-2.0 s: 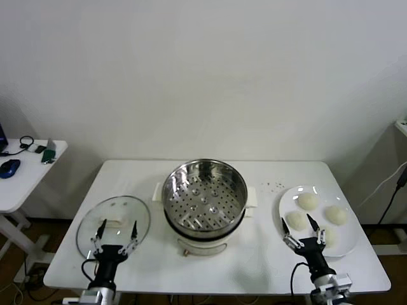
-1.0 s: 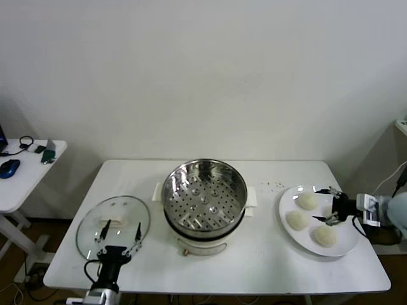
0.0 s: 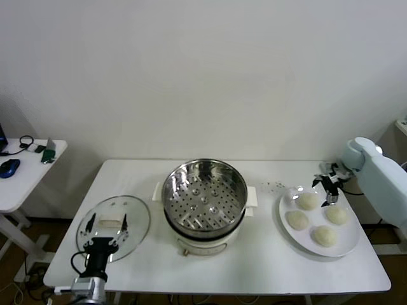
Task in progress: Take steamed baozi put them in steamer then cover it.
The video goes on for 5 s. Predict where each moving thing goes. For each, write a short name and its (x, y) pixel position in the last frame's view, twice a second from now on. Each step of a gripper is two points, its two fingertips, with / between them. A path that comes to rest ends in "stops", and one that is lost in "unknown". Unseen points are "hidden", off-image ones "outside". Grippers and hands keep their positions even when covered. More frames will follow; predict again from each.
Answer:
white baozi: (308, 201) (306, 201) (306, 201) (308, 194) (290, 170) (252, 149) (216, 168) (207, 181) (208, 185) stops
robot's right gripper: (310, 187)/(318, 207) (304, 192)/(312, 211) (303, 194)/(311, 210) (305, 187)/(312, 203) (279, 154)/(293, 168) (232, 146)/(252, 154) (201, 171)/(222, 173) (197, 184)/(217, 183) (195, 184)/(218, 183) (212, 161)/(236, 166) (266, 156)/(281, 177)

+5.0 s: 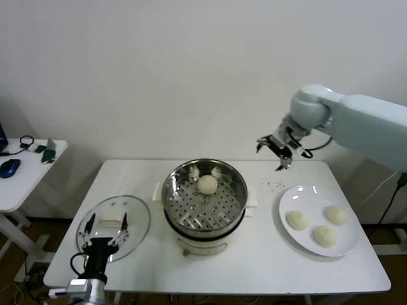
white baozi: (297, 220) (297, 220) (297, 220) (297, 220) (291, 206) (284, 188) (277, 170) (235, 174) (199, 180) (191, 193) (184, 203)
robot's left gripper: (93, 215)/(124, 215) (92, 213)/(123, 212) (87, 214)/(118, 213) (85, 216)/(117, 214) (84, 217)/(115, 215) (83, 218)/(115, 216) (91, 216)/(122, 215) (95, 214)/(126, 214) stops
robot's right gripper: (266, 156)/(281, 177) (298, 189)/(308, 212) (298, 209)/(306, 230) (294, 209)/(300, 229) (293, 210)/(299, 228) (293, 203)/(297, 220) (270, 158)/(273, 175) (220, 151)/(222, 170) (194, 179)/(197, 197) (184, 194)/(187, 212) (185, 191)/(189, 213)

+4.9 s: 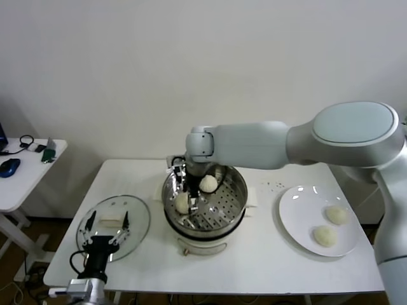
white baozi: (324, 236) (324, 236) (324, 236) (324, 236) (324, 236) (324, 236) (312, 216) (300, 196) (288, 176) (240, 171) (216, 204)
robot's left gripper: (94, 213)/(125, 213) (95, 212)/(126, 213) (93, 214)/(124, 215) (90, 217)/(122, 217) (89, 219)/(121, 219) (89, 220)/(121, 219) (90, 218)/(121, 218) (92, 217)/(123, 218) (97, 218)/(128, 219) (96, 222)/(127, 223) (91, 225)/(122, 225)
robot's right gripper: (184, 193)/(189, 215) (201, 174)/(208, 196) (265, 175)/(274, 197) (308, 204)/(317, 228) (321, 219)/(330, 243) (319, 222)/(328, 246) (319, 227)/(326, 246) (311, 214)/(320, 232) (274, 168)/(291, 182) (226, 172)/(248, 175) (204, 208)/(226, 206)

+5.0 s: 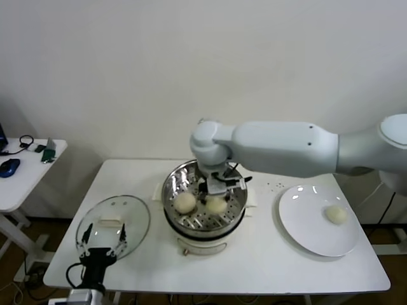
white baozi: (216, 204) (211, 216) (208, 221) stops
white baozi: (336, 215) (336, 215) (336, 215) (336, 215) (336, 215) (336, 215) (336, 215) (336, 215) (336, 215) (336, 215) (309, 188)
robot's left gripper: (91, 225)/(122, 225) (91, 226)/(122, 226) (91, 227)/(122, 226) (95, 225)/(125, 225) (99, 220)/(129, 221) (99, 221)/(130, 222) (98, 222)/(128, 223) (97, 222)/(127, 223) (96, 222)/(126, 223) (96, 221)/(126, 222) (99, 220)/(129, 220)
robot's right gripper: (204, 208)/(226, 206) (198, 226)/(220, 222) (196, 222)/(223, 217) (210, 178)/(235, 184) (278, 156)/(293, 176) (331, 179)/(343, 201) (342, 198)/(351, 220) (334, 200)/(341, 221) (332, 204)/(339, 225) (332, 207)/(339, 224) (326, 191)/(331, 207)

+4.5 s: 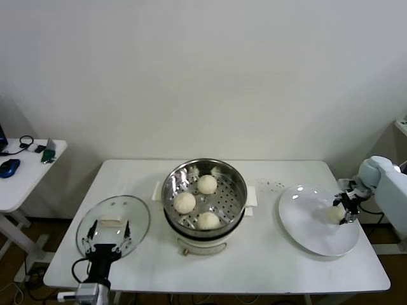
white baozi: (336, 215) (309, 188) (281, 162) (245, 159) (226, 182) (226, 195) (227, 199) stops
robot's left gripper: (96, 221)/(126, 222) (99, 220)/(129, 220) (105, 218)/(135, 219) (109, 216)/(139, 218) (109, 213)/(139, 215) (105, 214)/(135, 216) (106, 212)/(136, 214) (102, 213)/(132, 215) (101, 211)/(132, 213) (101, 204)/(132, 209) (100, 206)/(124, 220)
robot's right gripper: (332, 207)/(339, 224) (326, 191)/(331, 207) (287, 150)/(290, 166) (243, 152)/(245, 168) (223, 176)/(225, 193) (225, 189)/(227, 206) (227, 188)/(231, 210) (223, 173)/(225, 195) (223, 145)/(219, 168) (246, 130)/(232, 150) (275, 140)/(255, 152)

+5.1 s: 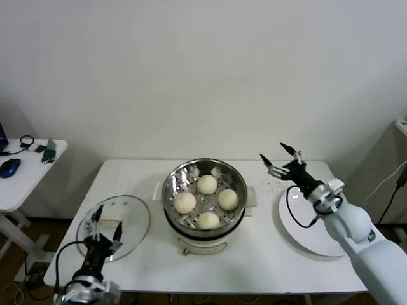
glass lid with white handle: (113, 229) (113, 229) (113, 229) (113, 228) (113, 227) (108, 224) (99, 214) (98, 198) (136, 191) (177, 186) (203, 190)
robot's left gripper: (102, 207)/(121, 222) (108, 209)/(112, 226) (113, 208)/(113, 223) (112, 200)/(113, 215) (112, 202)/(113, 210) (111, 204)/(111, 206) (100, 192)/(100, 193) (88, 172)/(89, 173) (130, 166)/(131, 167) (170, 159)/(171, 161) (200, 162)/(201, 163)
robot's right gripper: (283, 143)/(262, 153) (316, 164)/(293, 168) (336, 180)/(311, 181) (340, 187)/(315, 188) (339, 191)/(314, 193) (340, 191)/(314, 193) (341, 190)/(315, 193) (334, 189)/(309, 193) (326, 190)/(302, 194) (329, 192)/(305, 197) (332, 194)/(308, 199)

